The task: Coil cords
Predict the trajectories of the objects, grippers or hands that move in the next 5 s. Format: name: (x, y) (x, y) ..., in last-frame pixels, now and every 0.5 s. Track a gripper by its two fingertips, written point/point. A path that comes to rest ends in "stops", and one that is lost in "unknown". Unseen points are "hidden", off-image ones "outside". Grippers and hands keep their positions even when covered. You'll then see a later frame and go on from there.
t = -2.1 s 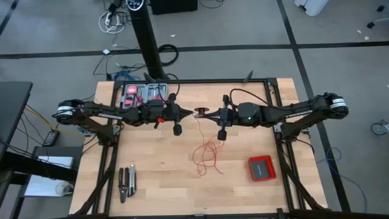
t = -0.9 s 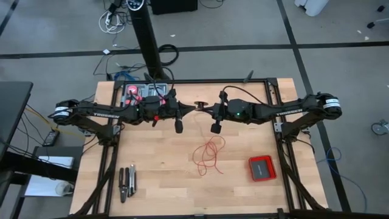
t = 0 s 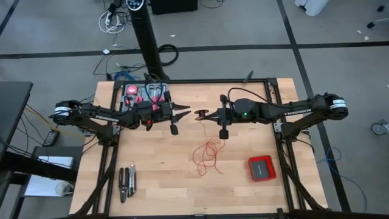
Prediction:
black wire spool: (202, 115) (199, 116) (198, 115) (198, 114) (196, 114) (196, 114) (196, 112) (195, 106) (193, 100) (192, 99) (192, 97)
robot's left gripper: (190, 107)/(191, 111) (191, 109)/(191, 113) (190, 109)/(191, 112) (190, 108)/(191, 112) (190, 109)/(191, 113) (191, 112)/(191, 112) (191, 111)/(191, 111) (188, 103)/(188, 103) (187, 100)/(187, 100) (187, 99)/(187, 99) (186, 97)/(186, 97)
robot's right gripper: (205, 118)/(205, 118) (203, 119)/(203, 119) (199, 119)/(199, 119) (201, 117)/(201, 117) (199, 118)/(199, 118) (198, 119)/(198, 118) (200, 117)/(200, 113) (207, 116)/(208, 112) (202, 118)/(203, 115) (202, 128)/(202, 125) (202, 122)/(202, 118)

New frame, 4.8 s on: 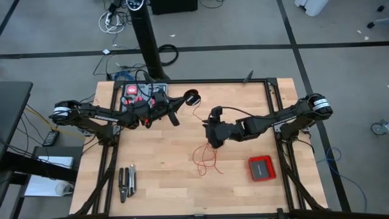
black wire spool: (192, 98) (191, 97) (191, 97) (191, 97) (191, 96) (189, 92) (193, 102) (194, 110) (196, 117) (198, 116) (201, 115)
robot's left gripper: (187, 98)/(187, 98) (186, 97)/(186, 97) (186, 97)/(186, 97) (186, 97)/(186, 97) (186, 97)/(186, 97) (183, 92)/(183, 92) (187, 102)/(187, 102) (190, 114)/(190, 114) (190, 114)/(190, 114) (195, 111)/(195, 111) (197, 111)/(197, 111)
robot's right gripper: (203, 125)/(203, 122) (201, 122)/(202, 118) (201, 118)/(201, 117) (200, 116)/(200, 116) (196, 110)/(196, 110) (195, 120)/(195, 120) (200, 136)/(200, 132) (214, 118)/(215, 113) (206, 114)/(207, 109) (204, 113)/(205, 108) (202, 113)/(202, 111)

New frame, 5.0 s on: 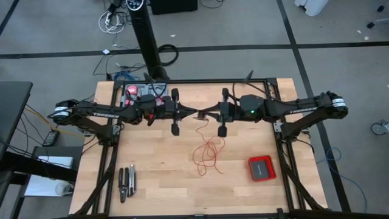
black wire spool: (201, 115) (203, 113) (205, 111) (204, 107) (203, 105) (203, 105) (203, 109) (205, 112) (200, 106) (194, 99) (194, 98)
robot's left gripper: (197, 111)/(197, 111) (197, 105)/(197, 112) (189, 104)/(190, 112) (196, 117)/(195, 124) (202, 119)/(202, 126) (202, 119)/(202, 119) (197, 108)/(197, 108) (193, 108)/(193, 108) (194, 106)/(194, 106) (195, 105)/(195, 105) (196, 107)/(197, 110)
robot's right gripper: (202, 113)/(202, 111) (203, 110)/(203, 110) (207, 108)/(207, 108) (206, 101)/(206, 101) (206, 100)/(206, 100) (203, 102)/(203, 102) (204, 105)/(204, 105) (208, 108)/(208, 108) (200, 103)/(200, 103) (196, 96)/(196, 96) (195, 94)/(195, 94)

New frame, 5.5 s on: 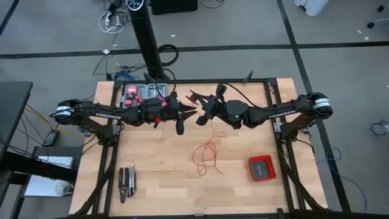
black wire spool: (193, 98) (193, 96) (193, 100) (197, 106) (203, 106) (204, 105) (205, 116) (203, 119) (202, 121) (204, 116) (208, 113)
robot's left gripper: (196, 108)/(197, 112) (197, 112)/(197, 112) (198, 107)/(198, 107) (193, 104)/(193, 104) (196, 108)/(196, 109) (194, 108)/(196, 113) (195, 109)/(196, 114) (197, 114)/(197, 120) (197, 118)/(197, 118) (198, 115)/(198, 115) (202, 109)/(202, 109)
robot's right gripper: (196, 94)/(196, 94) (196, 94)/(196, 94) (195, 93)/(195, 93) (198, 105)/(198, 105) (202, 105)/(202, 105) (203, 104)/(203, 104) (204, 114)/(204, 114) (201, 119)/(201, 119) (200, 121)/(200, 119) (213, 113)/(215, 107) (216, 116)/(217, 112)

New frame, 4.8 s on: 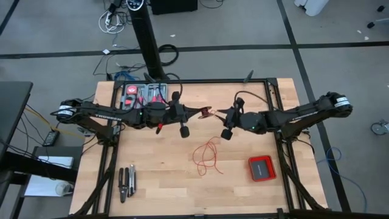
black wire spool: (205, 113) (211, 114) (211, 113) (209, 114) (202, 117) (205, 100) (206, 90) (206, 92) (207, 93) (208, 95) (208, 96)
robot's left gripper: (200, 110)/(200, 110) (206, 112)/(206, 112) (207, 111)/(207, 111) (206, 111)/(206, 111) (198, 114)/(198, 114) (202, 95)/(202, 95) (200, 89)/(200, 89) (201, 92)/(201, 92) (201, 92)/(201, 92) (203, 95)/(203, 95) (203, 95)/(203, 96)
robot's right gripper: (216, 115)/(218, 111) (217, 114)/(219, 110) (218, 114)/(219, 112) (219, 124)/(219, 121) (218, 126)/(219, 124) (220, 122)/(221, 120) (219, 117)/(220, 114) (213, 113)/(213, 111) (216, 108)/(218, 104) stops

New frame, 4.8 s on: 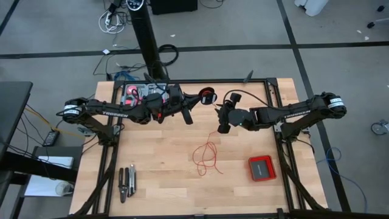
robot's right gripper: (216, 109)/(217, 105) (215, 108)/(216, 106) (216, 109)/(217, 107) (216, 110)/(217, 106) (213, 113)/(214, 110) (213, 113)/(215, 110) (212, 111)/(212, 111) (212, 114)/(212, 114) (209, 118)/(209, 118) (202, 117)/(202, 117) (201, 121)/(201, 121)

